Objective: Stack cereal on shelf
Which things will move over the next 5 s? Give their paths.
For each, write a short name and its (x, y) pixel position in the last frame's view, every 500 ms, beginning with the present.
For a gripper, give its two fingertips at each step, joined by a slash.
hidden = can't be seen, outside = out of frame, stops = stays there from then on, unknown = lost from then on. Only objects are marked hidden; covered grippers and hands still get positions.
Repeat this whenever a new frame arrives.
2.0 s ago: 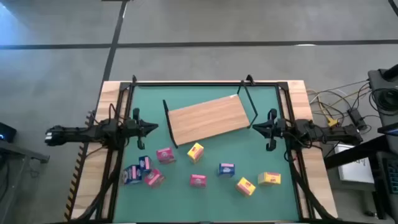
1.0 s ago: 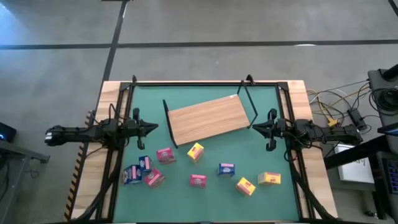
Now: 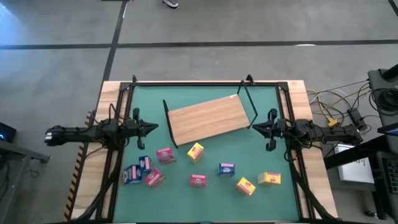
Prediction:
robot's left gripper: (159, 125)/(159, 125) (144, 115)/(144, 115) (156, 113)/(156, 113) (165, 131)/(165, 131) (168, 162)/(168, 162) (167, 160)/(167, 160) (164, 153)/(166, 161) (162, 148)/(165, 158) (163, 149)/(165, 157) stops
robot's right gripper: (251, 128)/(251, 127) (253, 121)/(253, 120) (250, 111)/(250, 111) (250, 111)/(250, 110) (247, 127)/(247, 127) stops

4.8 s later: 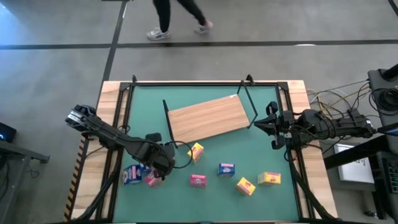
pink cereal box: hidden hidden hidden hidden hidden (181, 138) (185, 116) (190, 96) (190, 99) (189, 102) (185, 106)
robot's left gripper: (164, 153)/(165, 157) (164, 149)/(166, 157) (164, 149)/(166, 157) (164, 149)/(165, 156) (164, 148)/(165, 155) (171, 144)/(172, 152) (179, 109)/(182, 118) (189, 86)/(191, 93) (189, 96)/(191, 102) (187, 95)/(188, 101) (183, 102)/(184, 108)

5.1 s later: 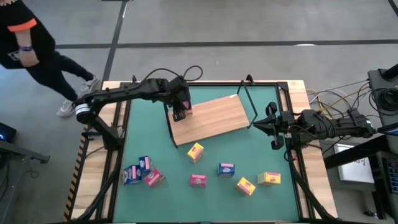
robot's left gripper: (183, 103)/(184, 108) (179, 100)/(181, 105) (177, 102)/(178, 107) (175, 99)/(177, 107) (174, 96)/(177, 104) (184, 95)/(187, 104) (193, 130)/(194, 142) (179, 155)/(180, 166) (172, 153)/(173, 163) (174, 143)/(175, 153) (167, 130)/(171, 140)
robot's right gripper: (247, 127)/(247, 126) (247, 127)/(247, 126) (247, 127)/(247, 126) (247, 127)/(247, 126) (247, 125)/(247, 125) (247, 124)/(247, 123) (247, 122)/(247, 122) (247, 122)/(247, 122) (249, 119)/(249, 118) (234, 122)/(234, 122) (217, 124)/(217, 123)

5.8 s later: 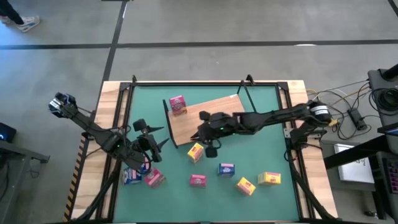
robot's right gripper: (190, 140)/(190, 140) (191, 145)/(190, 144) (190, 150)/(188, 141) (199, 155)/(195, 146) (197, 154)/(193, 145) (196, 154)/(192, 145) (197, 154)/(192, 145) (198, 153)/(194, 144) (198, 154)/(194, 145) (198, 153)/(194, 145) (198, 153)/(193, 142)

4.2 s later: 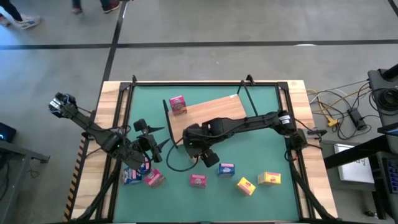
yellow cereal box: hidden hidden hidden hidden (194, 151) (201, 130) (217, 101) (221, 98) (226, 95) stops
robot's right gripper: (198, 155)/(194, 146) (197, 153)/(193, 144) (200, 154)/(194, 144) (198, 153)/(195, 146) (199, 152)/(196, 146) (206, 129)/(204, 122) (221, 103)/(220, 97) (227, 97)/(227, 91) (228, 97)/(228, 91) (228, 99)/(228, 93) (230, 99)/(230, 90)

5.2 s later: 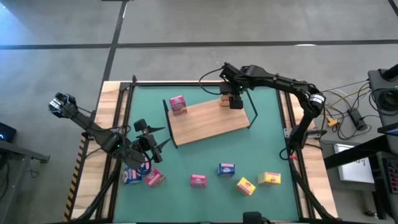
robot's right gripper: (230, 98)/(230, 89) (230, 98)/(230, 88) (231, 93)/(233, 84) (219, 81)/(222, 78) (219, 84)/(219, 84) (220, 88)/(220, 88) (220, 87)/(220, 87) (222, 95)/(222, 95) (224, 90)/(224, 90) (224, 90)/(224, 90) (236, 100)/(236, 100)

